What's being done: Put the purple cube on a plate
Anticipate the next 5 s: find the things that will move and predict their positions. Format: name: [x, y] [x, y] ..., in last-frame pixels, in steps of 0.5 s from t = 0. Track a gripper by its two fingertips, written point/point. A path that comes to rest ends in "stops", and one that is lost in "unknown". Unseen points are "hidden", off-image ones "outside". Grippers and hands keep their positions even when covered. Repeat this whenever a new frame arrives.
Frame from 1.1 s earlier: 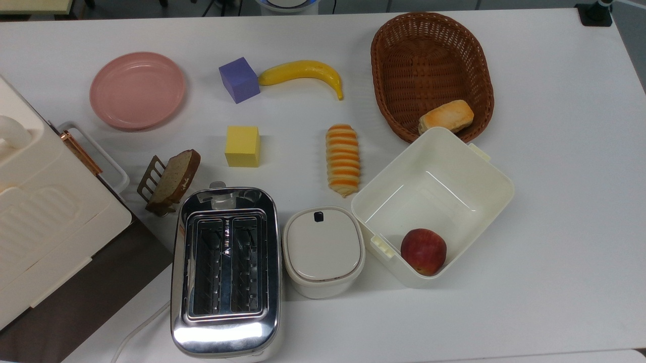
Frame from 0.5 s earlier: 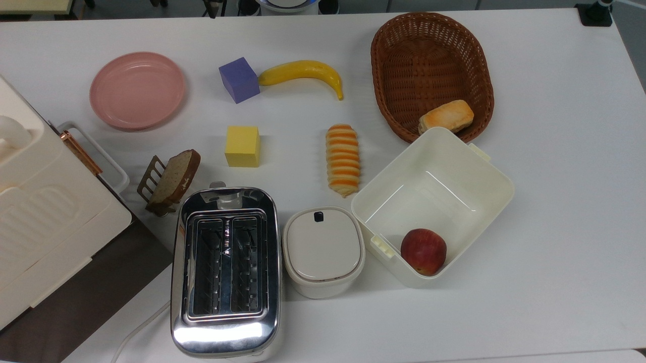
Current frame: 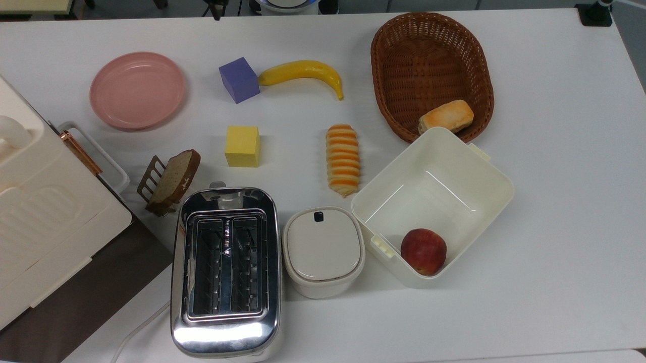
purple cube: [239, 80] [239, 80] [239, 80] [239, 80] [239, 80] [239, 80] [239, 80] [240, 80] [216, 62] [173, 58] [131, 67]
gripper: [164, 3]/[216, 14] [202, 15]/[252, 22] [219, 36]/[265, 41] [211, 46]/[254, 38] [213, 59]/[251, 43] [221, 79]/[259, 64] [222, 86]/[259, 71] [230, 87]/[252, 78] [214, 74]/[239, 70] [138, 37]/[161, 46] [119, 59]/[138, 71]

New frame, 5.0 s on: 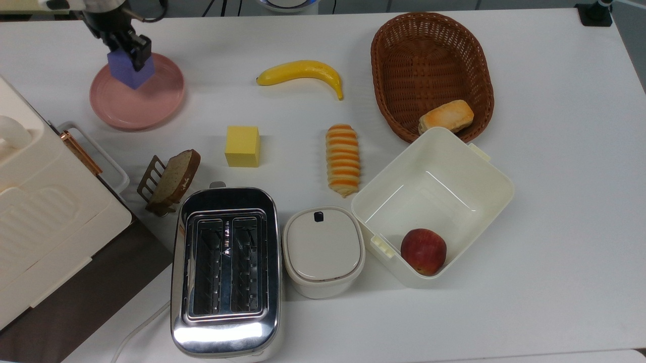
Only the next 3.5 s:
purple cube: [131, 67] [127, 76] [126, 86] stops
gripper: [119, 59]/[138, 70] [117, 68]/[135, 79] [108, 63]/[142, 84] [132, 42]/[177, 61] outside/[258, 3] [208, 16]/[262, 23] [209, 33]/[262, 41] [208, 39]/[260, 47]

